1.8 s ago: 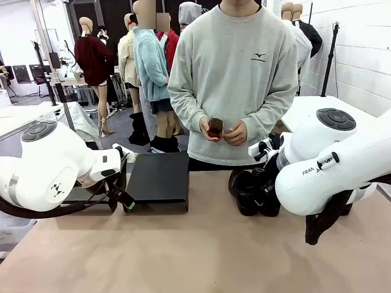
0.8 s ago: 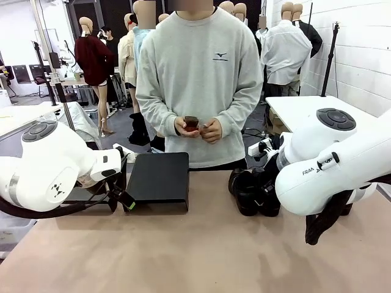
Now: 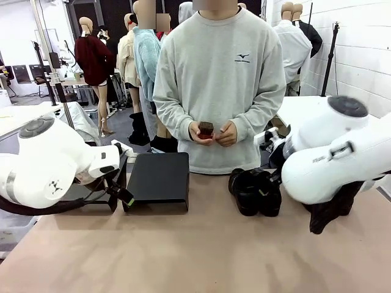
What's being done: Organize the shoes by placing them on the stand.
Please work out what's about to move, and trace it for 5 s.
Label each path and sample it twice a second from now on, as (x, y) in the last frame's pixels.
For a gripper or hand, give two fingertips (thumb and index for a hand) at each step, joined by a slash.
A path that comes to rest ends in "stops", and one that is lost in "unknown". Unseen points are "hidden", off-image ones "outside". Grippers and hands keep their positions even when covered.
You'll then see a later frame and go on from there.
black leather shoe: (244, 192) (244, 192) (244, 192) (244, 192) (244, 192) (241, 185) (227, 145) (227, 130) (226, 127) (222, 129) (222, 129)
red wooden shoe brush: (206, 131) (206, 134) (206, 132) (202, 135) (199, 137) (198, 138) (199, 139) (207, 137) (209, 137) (207, 137) (204, 135)
hand on the left: (199, 132)/(211, 141) (200, 136)/(213, 144) (199, 134)/(212, 143) (196, 137)/(208, 145) (192, 140)/(203, 148) (192, 140)/(203, 149) (192, 142)/(203, 151) (201, 139)/(211, 149) (203, 138)/(214, 148) (200, 137)/(210, 148) (197, 135)/(206, 147)
hand on the right: (221, 129)/(215, 137) (218, 134)/(215, 141) (217, 132)/(214, 139) (227, 148)/(229, 153) (238, 163)/(243, 167) (234, 155)/(244, 164) (232, 126)/(233, 138) (238, 116)/(238, 130) (237, 114)/(239, 129) (233, 114)/(235, 130) (233, 114)/(234, 130)
robot's left gripper: (130, 203)/(112, 192) (101, 194)/(86, 185) (73, 164)/(57, 156) (73, 162)/(58, 152) stops
robot's right gripper: (283, 179)/(263, 192) (316, 156)/(295, 165) (331, 143)/(312, 148) (328, 153)/(309, 159) (330, 152)/(310, 158) (330, 152)/(310, 158) (330, 152)/(310, 158) (330, 152)/(310, 158) (331, 149)/(310, 155) (325, 157)/(302, 162) (319, 173)/(297, 176)

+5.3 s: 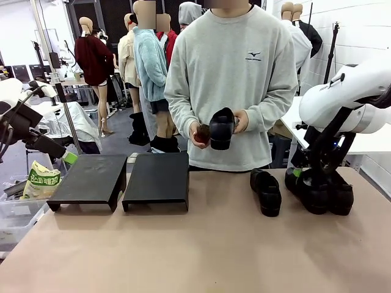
black leather shoe with white stuffing: (307, 190) (307, 190) (307, 190) (307, 190) (307, 190) (307, 190) (308, 180) (309, 166) (299, 175) (290, 185) (258, 201)
black leather shoe: (222, 129) (227, 126) (227, 120) (223, 121) (229, 121) (224, 118) (219, 116) (222, 118) (223, 112) (224, 106) (223, 104)
red wooden shoe brush: (202, 134) (199, 128) (213, 105) (214, 94) (220, 103) (213, 94) (215, 96) (216, 95) (212, 91) (209, 88) (204, 89)
hand on the left: (195, 132)/(205, 146) (194, 122)/(195, 136) (213, 94)/(214, 108) (224, 79)/(221, 90) (230, 95)/(226, 101) (215, 88)/(216, 98) (227, 84)/(223, 92) (222, 89)/(221, 98) (218, 88)/(217, 96) (214, 87)/(212, 94) (203, 83)/(204, 92)
hand on the right: (233, 114)/(235, 131) (237, 110)/(236, 126) (239, 108)/(237, 125) (235, 110)/(233, 124) (239, 110)/(217, 123) (236, 109)/(233, 123) (233, 110)/(229, 122) (235, 109)/(232, 123) (235, 105)/(232, 119) (235, 101)/(232, 115) outside
robot's right gripper: (319, 172)/(296, 175) (317, 176)/(295, 179) (315, 188)/(292, 191) (311, 192)/(291, 194) (306, 194)/(297, 195) (303, 195)/(302, 195) (301, 176)/(300, 176) (301, 166)/(300, 166) (302, 170)/(301, 170) (301, 172)/(299, 172) (240, 204)/(239, 205)

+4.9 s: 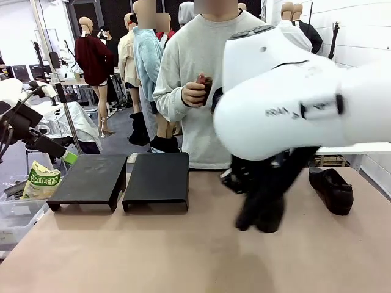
black leather shoe with white stuffing: (263, 197) (238, 218) (228, 230) (229, 235) (229, 242) stops
black leather shoe: (224, 105) (222, 101) (225, 102) (228, 106) (226, 105) (229, 108) (227, 108) (227, 110) (229, 112) (232, 114) (227, 110)
red wooden shoe brush: (204, 89) (205, 87) (210, 88) (211, 91) (210, 96) (215, 98) (213, 98) (218, 98) (206, 91) (218, 88) (230, 79)
hand on the left: (203, 85)/(205, 93) (203, 78)/(202, 88) (209, 78)/(210, 88) (212, 80)/(214, 90) (211, 83)/(212, 92) (220, 86)/(219, 94) (214, 87)/(213, 96) (222, 86)/(219, 96) (201, 85)/(214, 96) (215, 80)/(220, 96) (231, 70)/(233, 80)
robot's right gripper: (256, 199)/(254, 199) (216, 221)/(215, 221) (217, 237)/(215, 237) (219, 241)/(217, 242) (221, 247)/(213, 248) (229, 242)/(205, 247) (233, 238)/(200, 246) (232, 238)/(200, 245) (232, 238)/(200, 245) (232, 238)/(200, 245) (230, 233)/(197, 241)

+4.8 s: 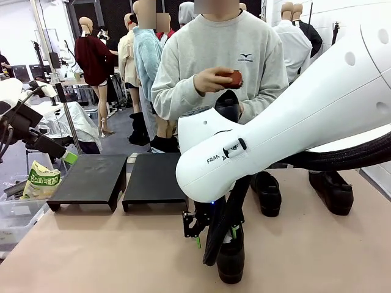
red wooden shoe brush: (230, 79) hidden (230, 82) (231, 86) (232, 94) (230, 87) (232, 89) (231, 89) (228, 80) (223, 76) (217, 78)
hand on the left: (232, 71)/(232, 81) (230, 67)/(235, 79) (229, 73)/(238, 85) (227, 78)/(238, 86) (224, 84)/(239, 91) (227, 79)/(237, 86) (225, 80)/(239, 85) (226, 82)/(238, 90) (222, 77)/(234, 79) (216, 74)/(227, 72) (213, 73)/(220, 76)
robot's left gripper: (74, 161)/(58, 152) (73, 161)/(58, 152) (73, 161)/(58, 152) (74, 161)/(59, 152) (132, 164)/(111, 157) (160, 174)/(139, 170) (184, 200)/(158, 195) (210, 236)/(181, 231) (214, 232)/(184, 230) (218, 229)/(187, 228) (225, 234)/(194, 235)
robot's right gripper: (232, 238)/(200, 245) (231, 203)/(197, 212) (297, 200)/(259, 207) (329, 215)/(292, 220) (326, 213)/(289, 219) stops

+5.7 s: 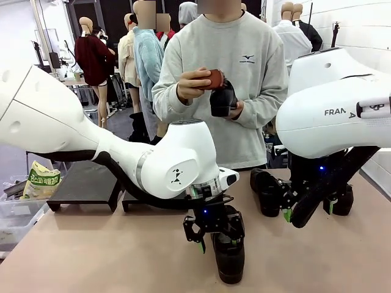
black leather shoe with white stuffing: (228, 244) (229, 243) (230, 243) (225, 234) (142, 186) (98, 171) (95, 162) (51, 170) (54, 171) (55, 171) (62, 163)
black leather shoe: (223, 98) (223, 100) (222, 102) (220, 99) (225, 95) (224, 100) (224, 106) (225, 98) (224, 102) (223, 104) (226, 111)
red wooden shoe brush: (209, 80) (205, 90) (201, 100) (208, 67) (218, 125) (229, 124) (227, 124) (203, 128) (229, 133) (204, 128) (225, 133)
hand on the left: (210, 73)/(210, 82) (202, 83)/(204, 93) (195, 94)/(198, 104) (206, 59)/(208, 65) (211, 121)/(220, 129) (223, 128)/(236, 132) (220, 126)/(232, 131) (195, 127)/(206, 138) (225, 136)/(232, 142) (196, 129)/(204, 138) (219, 136)/(227, 142)
hand on the right: (236, 103)/(225, 118) (236, 104)/(226, 118) (236, 104)/(228, 118) (234, 103)/(222, 117) (238, 101)/(224, 114) (238, 103)/(232, 115) (238, 104)/(233, 118) (238, 101)/(232, 115) (238, 102)/(233, 116) (238, 105)/(230, 118) (240, 106)/(235, 119)
robot's left gripper: (235, 250)/(205, 251) (228, 252)/(214, 253) (220, 253)/(219, 253) (209, 240)/(208, 240) (134, 202)/(132, 202) (82, 187)/(81, 187) (76, 179)/(75, 179) (34, 183)/(32, 184) (37, 183)/(36, 184) (37, 185)/(36, 186) (47, 178)/(46, 178)

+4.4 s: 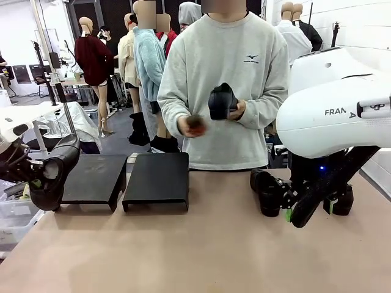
black leather shoe with white stuffing: (54, 173) (60, 164) (68, 162) (70, 163) (70, 165) (69, 164) (69, 166) (68, 169) (67, 173) stops
black leather shoe: (222, 102) (226, 110) (226, 116) (224, 123) (226, 124) (227, 124) (226, 139) (227, 163) (227, 187) (228, 189) (229, 191)
red wooden shoe brush: (196, 125) (233, 137) (189, 118) (175, 119) (180, 125) (179, 125) (188, 124) (204, 120) (221, 117) stops
hand on the left: (188, 126)/(197, 136) (229, 140)/(235, 146) (182, 123)/(194, 128) (167, 122)/(178, 130) (172, 125)/(180, 135) (171, 126)/(180, 135) (180, 125)/(190, 133) (197, 121)/(208, 129) (215, 118)/(227, 125) stops
hand on the right: (237, 104)/(229, 117) (240, 106)/(235, 119) (240, 107)/(236, 120) (234, 107)/(235, 123) (235, 105)/(238, 124) (237, 106)/(239, 125) (233, 120)/(238, 137) (229, 142)/(238, 157) (225, 164)/(238, 176) (237, 164)/(247, 174) (249, 164)/(256, 172)
robot's left gripper: (37, 186)/(36, 186) (45, 177)/(44, 178) (57, 176)/(56, 176) (57, 175)/(56, 175) (58, 176)/(57, 176) (57, 173)/(56, 173) (56, 177)/(55, 178) (55, 179)/(54, 179) (57, 177)/(50, 178) (59, 169)/(40, 172) (52, 169)/(26, 172)

